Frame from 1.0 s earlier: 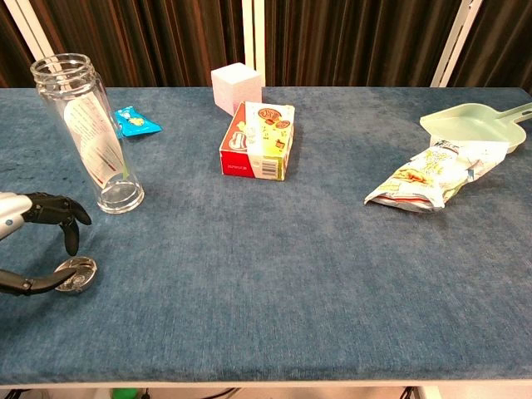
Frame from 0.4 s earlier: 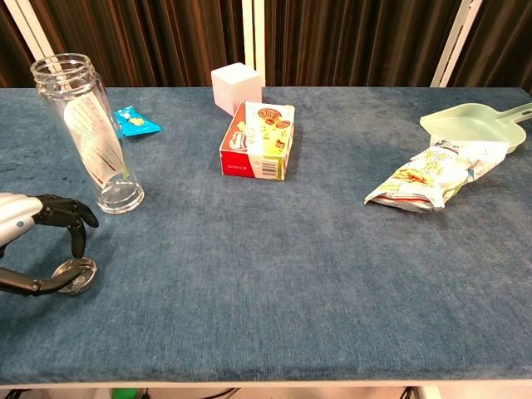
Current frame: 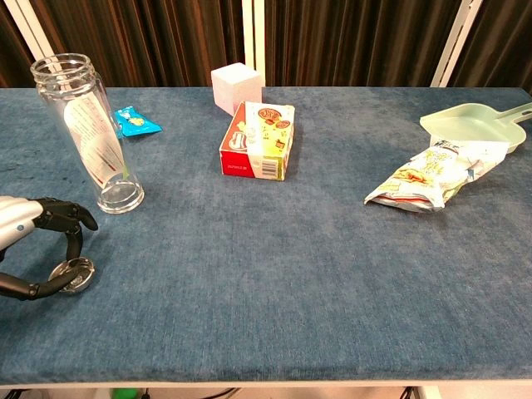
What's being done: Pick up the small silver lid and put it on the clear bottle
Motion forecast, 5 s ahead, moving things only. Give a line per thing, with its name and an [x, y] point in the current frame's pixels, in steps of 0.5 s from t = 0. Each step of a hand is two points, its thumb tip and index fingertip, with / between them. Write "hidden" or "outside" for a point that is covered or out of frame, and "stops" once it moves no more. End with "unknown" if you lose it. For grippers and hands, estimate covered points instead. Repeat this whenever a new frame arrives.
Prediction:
small silver lid: [72, 275] [68, 275] [70, 269] [35, 253] hidden [49, 31] [56, 54] [63, 65] [65, 72] [66, 77] [63, 82]
black and white robot hand: [79, 269]/[72, 263] [72, 273]/[69, 264] [67, 267]/[66, 262] [30, 248]/[30, 243] outside [45, 14]/[43, 7] [56, 39]/[55, 32] [60, 50]/[56, 44] [62, 57]/[61, 52] [66, 62]/[65, 57] [68, 61]/[70, 55]

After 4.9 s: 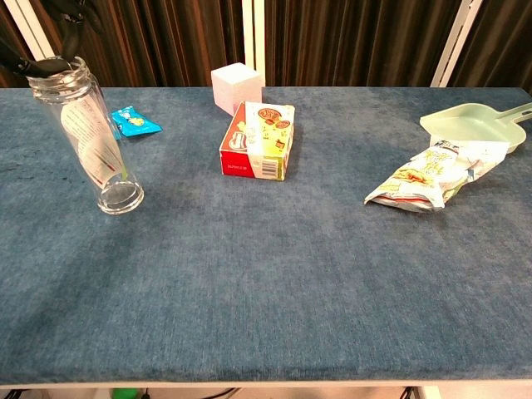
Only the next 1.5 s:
black and white robot hand: [68, 64]/[66, 60] [66, 49]/[84, 34] [45, 46]/[66, 6] outside

